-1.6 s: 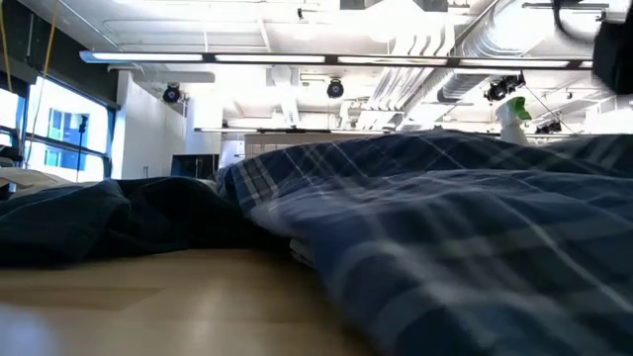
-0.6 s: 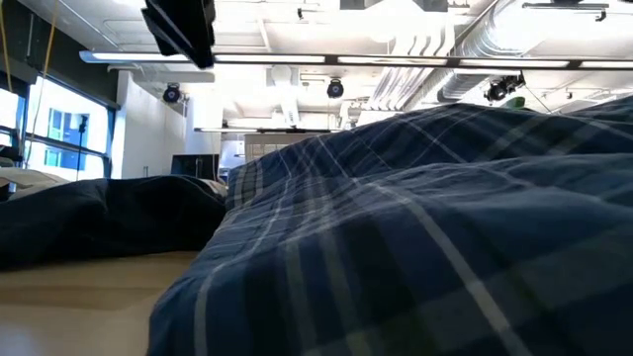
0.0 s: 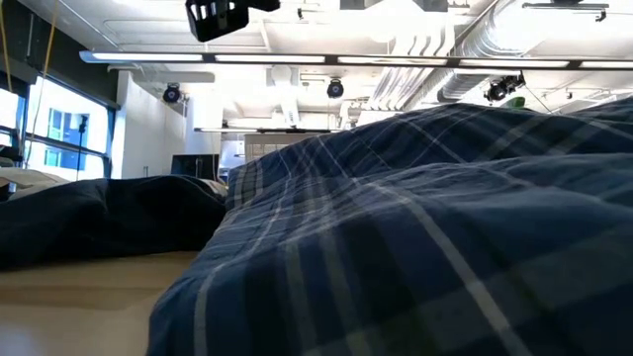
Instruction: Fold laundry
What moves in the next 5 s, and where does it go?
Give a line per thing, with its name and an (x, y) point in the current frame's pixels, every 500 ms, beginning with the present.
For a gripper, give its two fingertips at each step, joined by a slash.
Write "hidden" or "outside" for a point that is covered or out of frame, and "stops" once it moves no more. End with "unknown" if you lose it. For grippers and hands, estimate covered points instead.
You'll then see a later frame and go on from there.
blue plaid shorts: (433, 239) (432, 240) (430, 241) (430, 241) (430, 241) (430, 241) (430, 241) (430, 241) (423, 245) (415, 249) (415, 249)
robot's left gripper: (277, 7)/outside outside outside outside outside (203, 12)/(205, 6) (226, 8)/(229, 2) (234, 15)/(238, 11) (232, 21)/(236, 18) (241, 23)/(244, 19) (252, 31)/(255, 26)
robot's right gripper: outside outside outside outside (404, 132)/(416, 139) (382, 189)/(396, 197) (370, 222)/(382, 224) (369, 165)/(369, 165) (385, 124)/(386, 124) (415, 151)/(423, 147) (409, 111)/(415, 117)

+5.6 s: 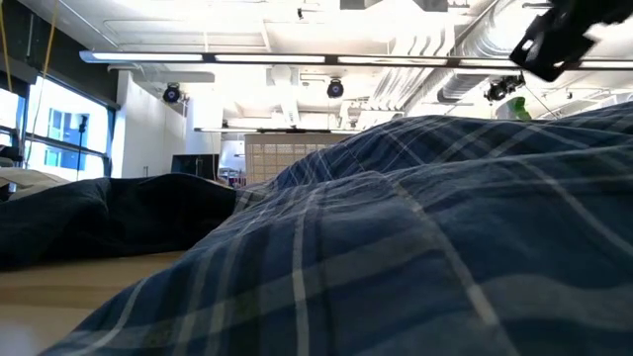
blue plaid shorts: (415, 249) (415, 249) (425, 247) (457, 205) (457, 133) (440, 115) (424, 97) (390, 100) (376, 117) (356, 138) (338, 155)
navy underwear with lettered waistband: hidden hidden hidden hidden (358, 235) (365, 235) (372, 235) stops
robot's left gripper: outside outside (331, 255)/outside (397, 231)/(342, 299) outside outside outside outside (285, 24)/(285, 24) (289, 93)/(289, 93) (291, 109)/(291, 109)
robot's right gripper: (564, 37)/(539, 64) outside outside outside outside outside outside outside (428, 21)/(428, 21) (379, 67)/(379, 67) (360, 122)/(360, 122)

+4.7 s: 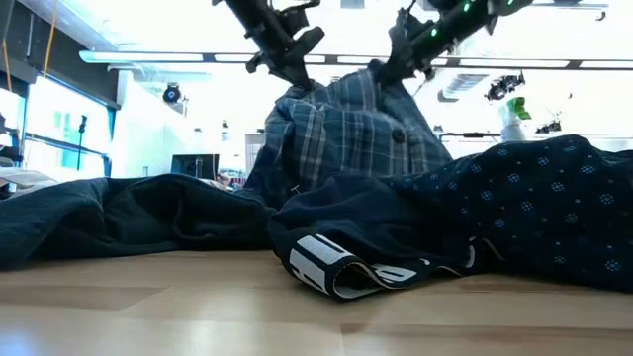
blue plaid shorts: (346, 146) (333, 161) (320, 176) (315, 183) (315, 183) (315, 182) (315, 181) (313, 177) (305, 177) (295, 185) (295, 187)
robot's left gripper: (309, 90)/(309, 90) (285, 131)/(285, 131) (280, 144)/(282, 142) (276, 120)/(280, 116) (251, 114)/(248, 106) (276, 140)/(282, 131) (271, 195)/(281, 192) (304, 126)/(304, 126) (250, 168)/(250, 168) (185, 134)/(184, 129) (328, 125)/(331, 121)
robot's right gripper: (373, 82)/(373, 82) (357, 147)/(357, 147) (359, 159)/(363, 159) (364, 125)/(369, 133) (368, 145)/(370, 155) (379, 101)/(380, 112) (405, 60)/(403, 73) (391, 111)/(388, 123) (394, 186)/(389, 179) (439, 183)/(433, 185) (376, 146)/(376, 147)

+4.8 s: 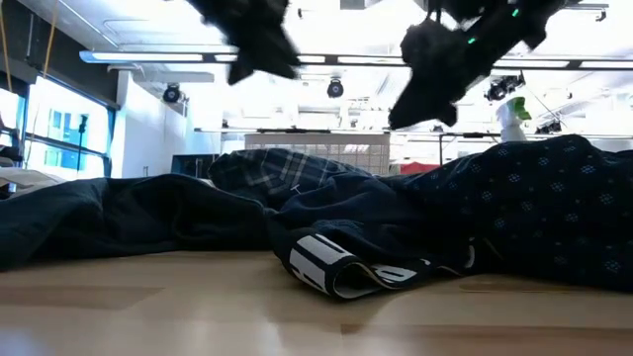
blue plaid shorts: (295, 185) (296, 190) (298, 194) (307, 194) (312, 195) (312, 196) stops
navy underwear with lettered waistband: (374, 235) (385, 240) (394, 243) (395, 243) (402, 244) (413, 249) stops
navy dotted garment: (544, 210) (549, 208) (554, 207) (556, 206) (560, 205) stops
robot's left gripper: (300, 78)/(304, 70) (284, 220)/(285, 219) (307, 137)/(307, 137) (322, 147)/(322, 147) (314, 198)/(314, 198) (273, 200)/(273, 200) (297, 198)/(297, 198) (293, 156)/(293, 156) (301, 199)/(301, 199) (273, 191)/(273, 191) (239, 219)/(241, 219)
robot's right gripper: (387, 121)/(389, 127) (418, 216)/(418, 216) (383, 142)/(383, 142) (430, 229)/(430, 229) (406, 168)/(406, 168) (433, 221)/(433, 221) (394, 203)/(394, 203) (392, 172)/(392, 172) (400, 226)/(400, 226) (395, 136)/(395, 136) (397, 162)/(397, 162)

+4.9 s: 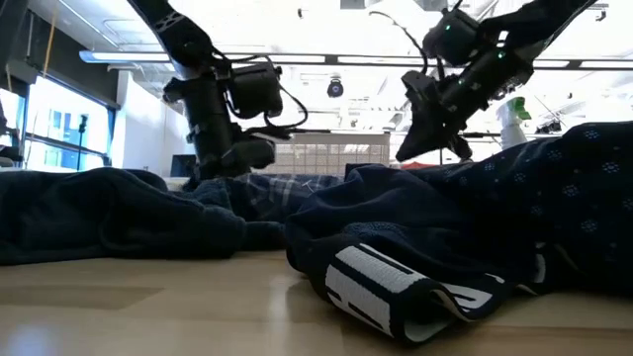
blue plaid shorts: (312, 201) (312, 201) (312, 201) (312, 193) (321, 180) (331, 178) (335, 168) (338, 157) (345, 152) (363, 144) (374, 123)
navy underwear with lettered waistband: (414, 249) (415, 249) (416, 249) (384, 239) (374, 235) stops
navy dotted garment: (564, 205) (564, 205) (564, 205) (551, 202) stops
robot's left gripper: (236, 234)/(238, 233) (268, 130)/(267, 125) (274, 178)/(268, 175) (316, 132)/(317, 126) (326, 138)/(325, 140) (295, 169)/(296, 173) (302, 177)/(302, 176) (312, 133)/(312, 133) (323, 121)/(323, 120) (297, 109)/(299, 101) (324, 181)/(323, 178)
robot's right gripper: (398, 159)/(398, 159) (411, 124)/(400, 142) (423, 210)/(403, 205) (392, 188)/(391, 187) (372, 130)/(372, 130) (385, 148)/(385, 148) (391, 127)/(391, 128) (363, 48)/(356, 66) (362, 129)/(357, 136) (401, 97)/(400, 99) (405, 64)/(405, 65)

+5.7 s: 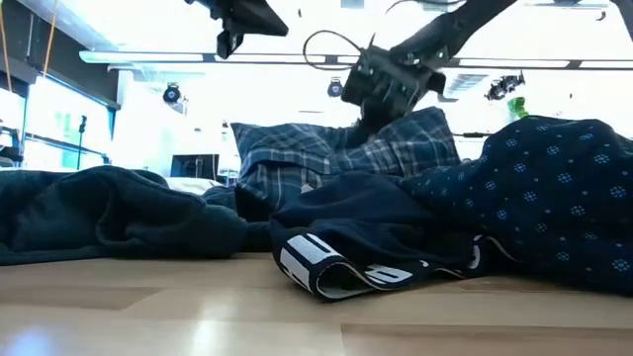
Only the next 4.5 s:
blue plaid shorts: (346, 166) (350, 175) (347, 183) (339, 190) (331, 196) (331, 202) stops
robot's left gripper: (288, 34)/(288, 34) (305, 137)/(305, 137) (289, 157)/(289, 157) (292, 168)/(292, 168) (264, 171)/(264, 171) (276, 215)/(276, 215) (290, 146)/(291, 146) (278, 226)/(278, 226) (290, 149)/(290, 149) (310, 171)/(310, 171)
robot's right gripper: (350, 151)/(350, 152) (355, 158)/(353, 162) (373, 97)/(374, 108) (387, 152)/(388, 157) (393, 169)/(394, 170) (395, 205)/(396, 206) (365, 150)/(366, 151) (385, 203)/(387, 204) (400, 144)/(403, 147) (430, 184)/(466, 203)

